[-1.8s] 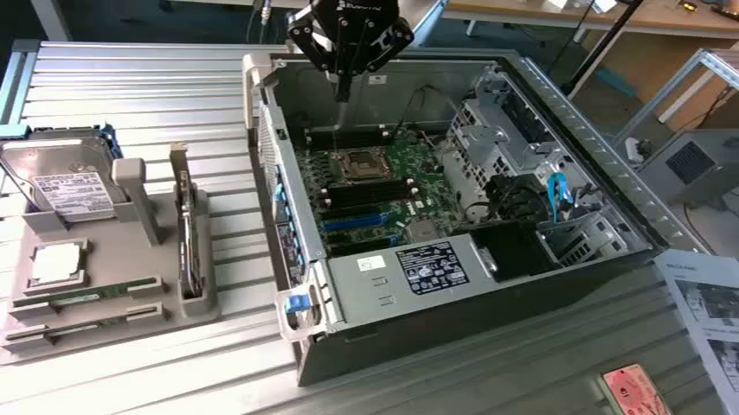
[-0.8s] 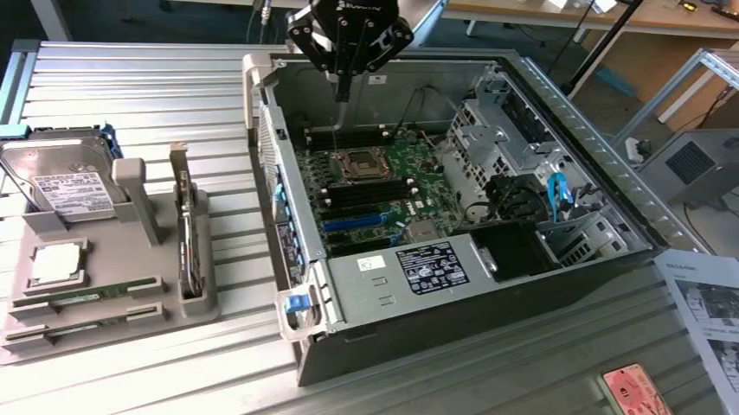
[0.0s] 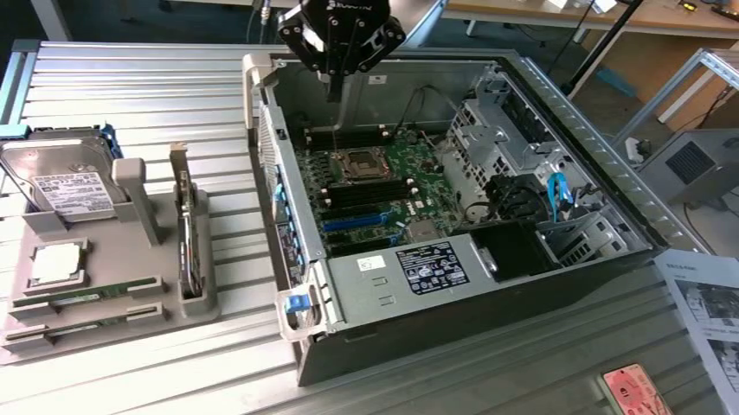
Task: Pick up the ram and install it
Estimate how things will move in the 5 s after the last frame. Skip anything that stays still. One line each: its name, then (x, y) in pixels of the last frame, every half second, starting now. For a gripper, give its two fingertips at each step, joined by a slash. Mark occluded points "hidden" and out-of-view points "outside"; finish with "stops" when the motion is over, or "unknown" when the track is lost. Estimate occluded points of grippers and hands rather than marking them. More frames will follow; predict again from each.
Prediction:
gripper: (334, 97)/(334, 97) (326, 98)/(326, 98) (320, 98)/(319, 98) (313, 99)/(313, 99) (307, 99)/(307, 99) (301, 99)/(300, 99) (294, 100)/(294, 100) (286, 100)/(286, 100) (277, 101)/(276, 101) (267, 101)/(266, 101) (259, 102)/(258, 102)

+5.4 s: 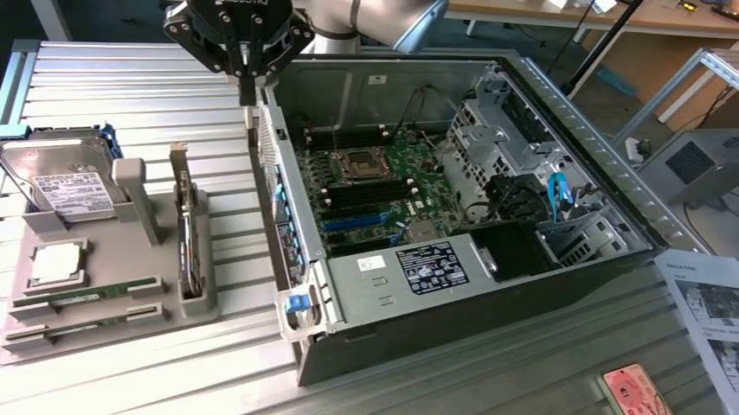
gripper: (251, 102)/(251, 102) (244, 103)/(243, 103) (235, 103)/(235, 103) (227, 104)/(226, 104) (219, 104)/(218, 104) (211, 105)/(210, 105) (198, 105)/(197, 106) (184, 106)/(183, 106) (170, 107)/(169, 107) (155, 108)/(154, 108) (141, 109)/(140, 109)

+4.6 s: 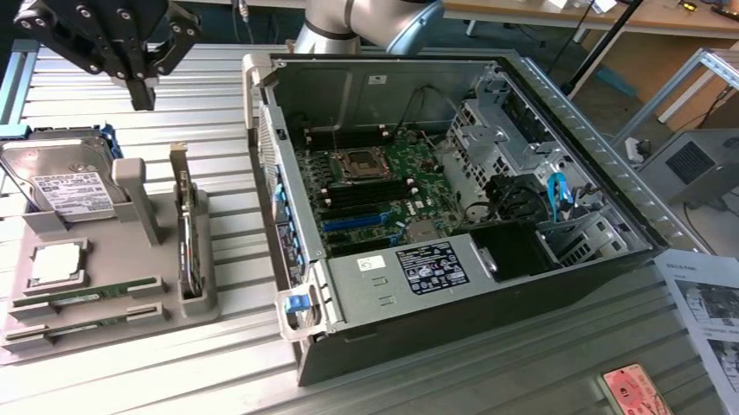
gripper: (152, 108)/(151, 108) (138, 109)/(137, 109) (117, 111)/(116, 111) (99, 112)/(98, 112) (95, 112)/(95, 112) (95, 112)/(95, 112) (95, 112)/(94, 112) (94, 112)/(93, 112) (94, 112)/(93, 112) (94, 115)/(93, 115) (93, 123)/(92, 123)

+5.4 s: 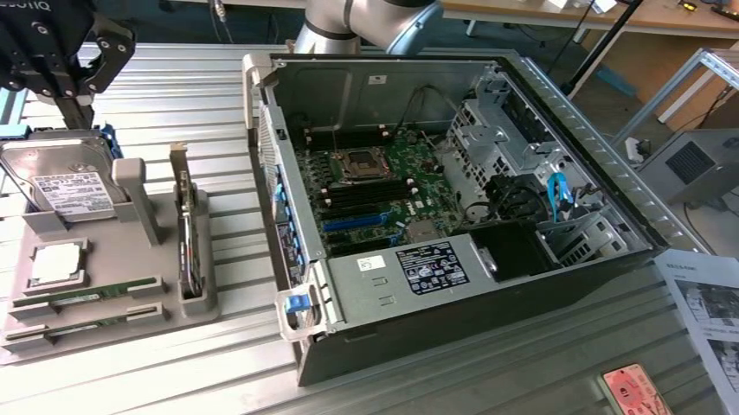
gripper: (93, 127)/(92, 127) (92, 133)/(91, 133) (90, 140)/(89, 140) (88, 147)/(87, 147) (87, 152)/(86, 152) (87, 152)/(86, 152) (87, 152)/(86, 152) (87, 154)/(86, 154) (86, 158)/(86, 159) (86, 162)/(85, 162) (86, 167)/(85, 167)

